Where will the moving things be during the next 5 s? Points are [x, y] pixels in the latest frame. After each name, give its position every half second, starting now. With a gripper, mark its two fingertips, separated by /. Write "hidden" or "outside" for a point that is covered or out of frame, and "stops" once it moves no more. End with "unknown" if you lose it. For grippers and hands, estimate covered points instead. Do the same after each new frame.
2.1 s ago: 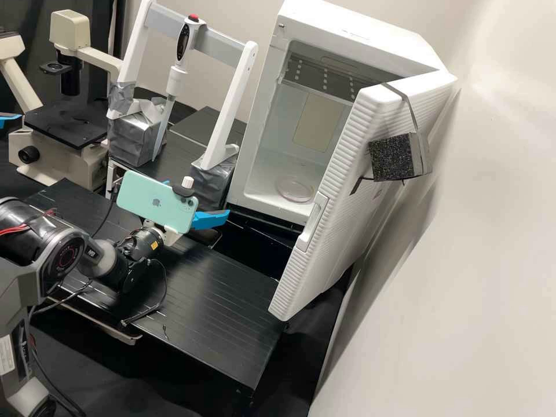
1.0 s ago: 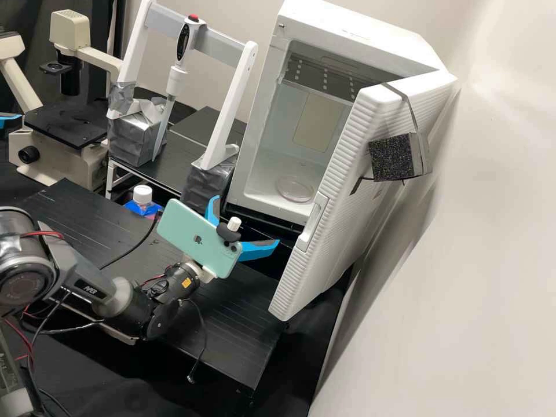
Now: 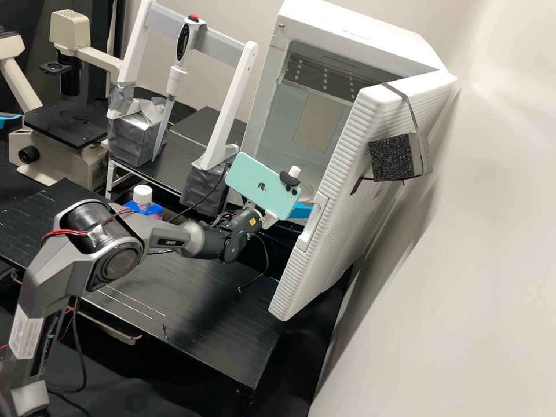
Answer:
clear petri dish: [295, 189] [295, 189] [295, 189] [295, 189] [295, 189] [295, 189] [295, 189] [296, 192] [295, 194] [289, 205] [242, 206]
robot's right gripper: [322, 206]/[271, 170] [321, 206]/[271, 173] [321, 202]/[271, 173] [312, 196]/[282, 178] [314, 195]/[284, 177] [314, 195]/[284, 177] [313, 194]/[283, 176] [316, 200]/[285, 181] [321, 208]/[291, 186] [315, 213]/[283, 189] [269, 220]/[232, 197]

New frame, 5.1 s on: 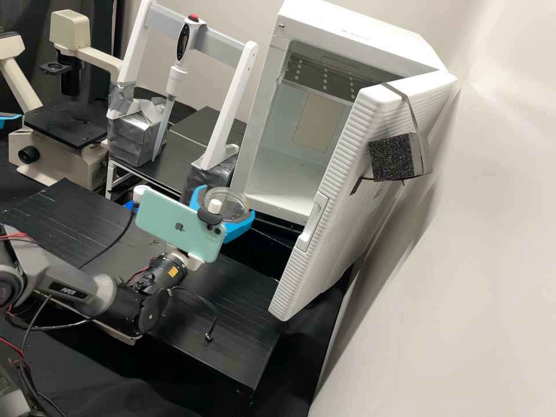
clear petri dish: [226, 205] [162, 173] [102, 153] [74, 120] hidden hidden hidden hidden hidden hidden hidden
robot's right gripper: [251, 214]/[213, 192] [190, 177]/[145, 164] [130, 150]/[81, 146] [105, 119]/[57, 115] [103, 113]/[57, 110] [101, 112]/[55, 110] [99, 106]/[54, 106] [84, 105]/[40, 107] [90, 110]/[48, 108] [84, 109]/[43, 104] [89, 112]/[50, 107]

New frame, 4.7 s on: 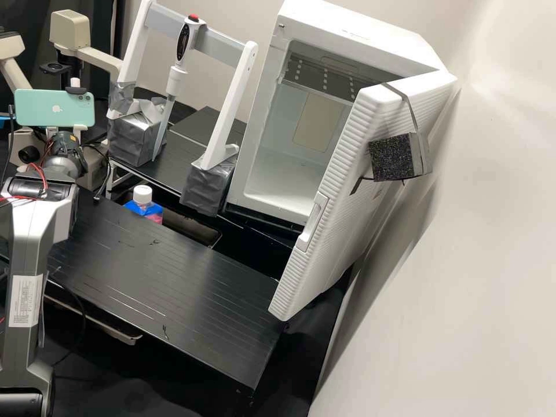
robot's right gripper: [83, 110]/[43, 106] [91, 110]/[51, 105] [93, 105]/[54, 100] [94, 109]/[55, 105] [92, 108]/[53, 107] [103, 111]/[46, 110] [94, 110]/[55, 109] [105, 116]/[40, 113] [105, 111]/[38, 110] [108, 119]/[36, 118] [140, 127]/[61, 121]

